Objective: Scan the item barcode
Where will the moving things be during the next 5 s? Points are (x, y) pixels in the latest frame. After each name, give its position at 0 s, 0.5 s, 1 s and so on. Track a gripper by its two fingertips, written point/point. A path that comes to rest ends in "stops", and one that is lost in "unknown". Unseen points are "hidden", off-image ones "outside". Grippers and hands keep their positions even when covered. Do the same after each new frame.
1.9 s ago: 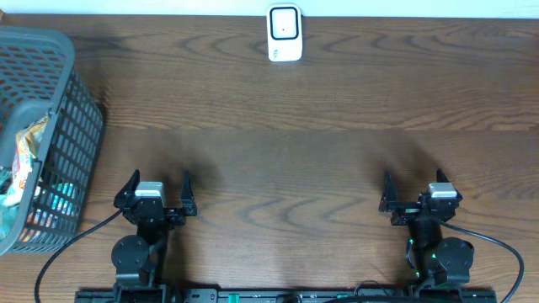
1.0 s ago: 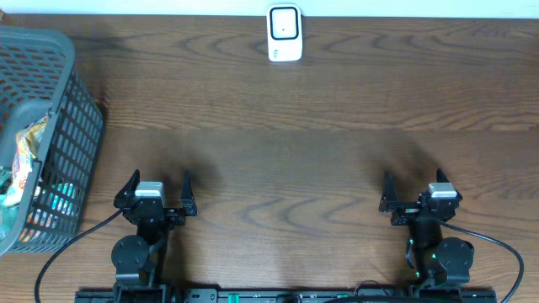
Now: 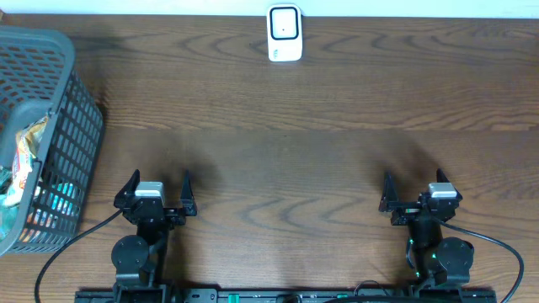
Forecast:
robot's left gripper: (140, 171)/(186, 174) (140, 171)/(186, 174) (140, 171)/(186, 174) (177, 171)/(216, 186) (158, 163)/(206, 196) (169, 89)/(218, 123) (80, 26)/(145, 33) outside/(0, 61) outside outside/(18, 140) (4, 155)/(51, 145)

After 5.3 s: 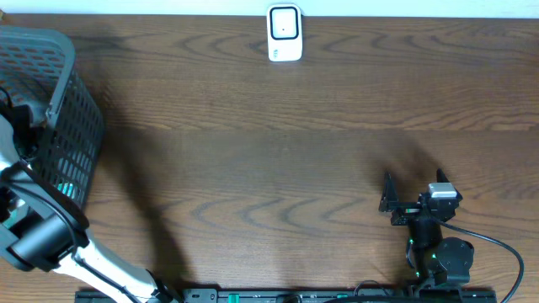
snack bag: (24, 160) (20, 156) (9, 148) (6, 123) (61, 48) (215, 52) (277, 93) (297, 113) (301, 117) (303, 118) (306, 119)
robot's left gripper: (8, 164)/(53, 156) (16, 159)/(36, 155) (14, 149)/(15, 148) outside (41, 22)/(41, 21) (233, 38)/(234, 37) (274, 92)/(276, 91) (292, 101)/(297, 101) (288, 95)/(301, 93) (280, 83)/(294, 82) (296, 111)/(308, 110)

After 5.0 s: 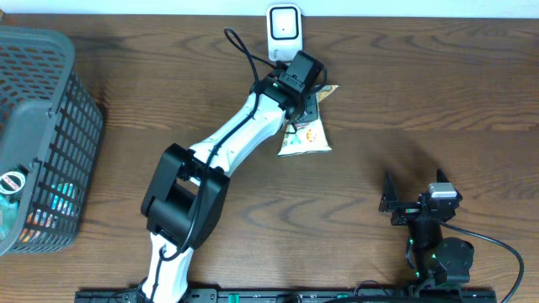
snack bag: (306, 119) (321, 128) (321, 128) (319, 130) (319, 130) (319, 128) (318, 122) (317, 117) (314, 119) stops
robot's left gripper: (296, 111)/(308, 110) (310, 123)/(324, 124) (315, 95)/(331, 96) (301, 139)/(307, 139) (320, 92)/(327, 92) (309, 102)/(317, 102) (286, 98)/(294, 98) (304, 87)/(313, 87) (310, 137)/(319, 138) (290, 119)/(299, 120) (309, 85)/(318, 86)

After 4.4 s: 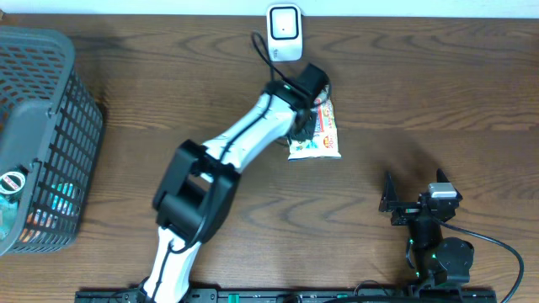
robot's left gripper: (292, 130)/(300, 132) (306, 82)/(316, 84) (304, 104)/(316, 106) (298, 94)/(314, 96) (306, 149)/(315, 151) (302, 137)/(309, 139) (311, 91)/(320, 91) (305, 107)/(316, 108) (301, 124)/(314, 126) (285, 133)/(299, 135) (274, 106)/(276, 106)

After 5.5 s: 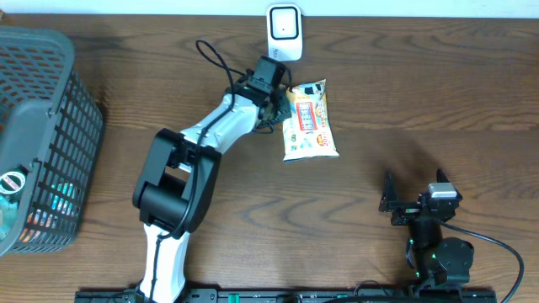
snack bag: (307, 120) (315, 123) (315, 123) (318, 123) (321, 122) (321, 122) (325, 123) stops
robot's left gripper: (279, 113)/(281, 113) (292, 112)/(294, 111) (272, 130)/(274, 130) (304, 137)/(305, 137) (281, 112)/(282, 112) (293, 111)/(294, 111) (295, 113)/(297, 112) (304, 112)/(306, 112) (293, 130)/(295, 130) (286, 109)/(297, 110) (130, 51)/(160, 44)

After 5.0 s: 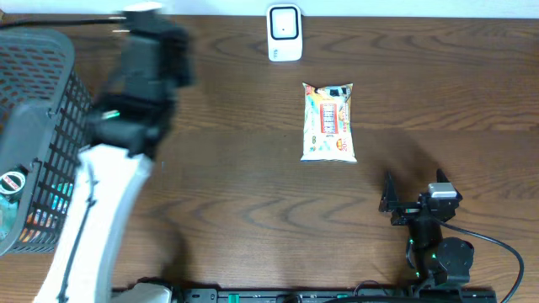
bright blue item: (59, 198) (59, 198) (59, 198) (59, 198) (59, 198) (59, 198) (59, 198) (61, 198) (60, 193) (56, 185) hidden
robot's left gripper: (130, 51)/(160, 44) outside outside outside/(13, 152) (21, 199)/(43, 171) (40, 216)/(56, 191) (45, 215)/(56, 198) (57, 202)/(61, 194) (59, 194)/(60, 192) (13, 166)/(13, 165) outside

